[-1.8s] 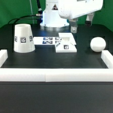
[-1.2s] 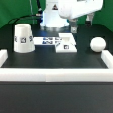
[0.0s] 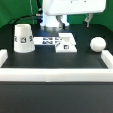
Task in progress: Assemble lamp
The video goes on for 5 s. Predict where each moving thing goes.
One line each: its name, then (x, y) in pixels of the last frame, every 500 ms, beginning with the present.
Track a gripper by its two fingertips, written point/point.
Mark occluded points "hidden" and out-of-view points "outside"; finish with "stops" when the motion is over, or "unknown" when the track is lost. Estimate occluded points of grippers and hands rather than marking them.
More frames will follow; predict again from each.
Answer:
white lamp base: (66, 43) (66, 43) (66, 43) (66, 43) (66, 43) (66, 43) (66, 43) (67, 43) (67, 44) (72, 49) (81, 54)
gripper: (64, 28)/(83, 27) (58, 28)/(77, 27) (56, 29)/(75, 28) (54, 31)/(72, 30) (57, 34)/(74, 33) (58, 36)/(74, 35) (59, 37)/(73, 36) (60, 37)/(72, 36) (60, 38)/(73, 37) (65, 42)/(78, 41) (73, 46)/(87, 45)

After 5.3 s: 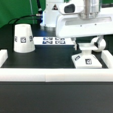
white lamp base: (87, 57) (93, 60) (97, 62) stops
gripper: (78, 49)/(94, 47) (88, 53)/(105, 52) (89, 54)/(106, 52) (84, 49)/(105, 47) (80, 39)/(100, 37) (91, 35)/(110, 33) (92, 35)/(111, 33) (93, 38)/(111, 36) (91, 37)/(109, 36) (92, 37)/(109, 36) (91, 39)/(108, 38)

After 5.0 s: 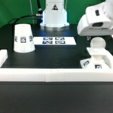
white lamp bulb: (98, 44) (98, 44) (98, 44) (97, 44) (97, 44) (94, 40) (93, 30) (92, 34) (87, 30) (82, 22) (82, 23)
gripper: (91, 39)/(108, 38) (90, 41)/(107, 41) (89, 44)/(106, 43) (87, 45)/(103, 45) (89, 45)/(102, 45) (86, 42)/(100, 40) (84, 33)/(99, 30) (83, 38)/(98, 34) (78, 32)/(93, 30) (74, 22)/(90, 21) (73, 22)/(88, 22)

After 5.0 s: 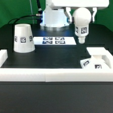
white lamp base: (97, 62) (97, 62) (97, 62) (97, 62) (97, 62) (97, 62) (97, 62) (96, 61) (95, 61) stops
white lamp bulb: (82, 23) (86, 23) (91, 23) (93, 23) (94, 24) (99, 25) (102, 28) (100, 31) (98, 35) (97, 36) (97, 36)
gripper: (73, 22)/(88, 22) (86, 23)/(103, 22) (86, 24)/(102, 23) (86, 21)/(100, 21) (86, 22)/(101, 23) (91, 22)/(105, 23) (94, 26)/(108, 26) (92, 30)/(106, 30) (90, 33)/(104, 33) (88, 33)/(103, 34) (89, 29)/(105, 30)

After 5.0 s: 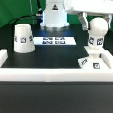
gripper: (89, 29)/(105, 30) (87, 27)/(103, 27) (91, 29)/(108, 27) (90, 33)/(107, 29) (89, 35)/(105, 31) (90, 34)/(104, 31) (89, 33)/(107, 32) (90, 32)/(109, 33) (89, 32)/(109, 34) (88, 33)/(111, 34) (88, 34)/(111, 32)

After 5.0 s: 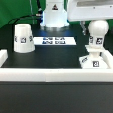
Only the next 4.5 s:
gripper: (88, 34)/(111, 32) (90, 35)/(107, 30) (92, 35)/(102, 29) (94, 35)/(100, 29) (94, 35)/(99, 30) (90, 34)/(104, 31) (87, 33)/(105, 32) (86, 32)/(105, 34) (86, 32)/(106, 34) (85, 32)/(109, 33)

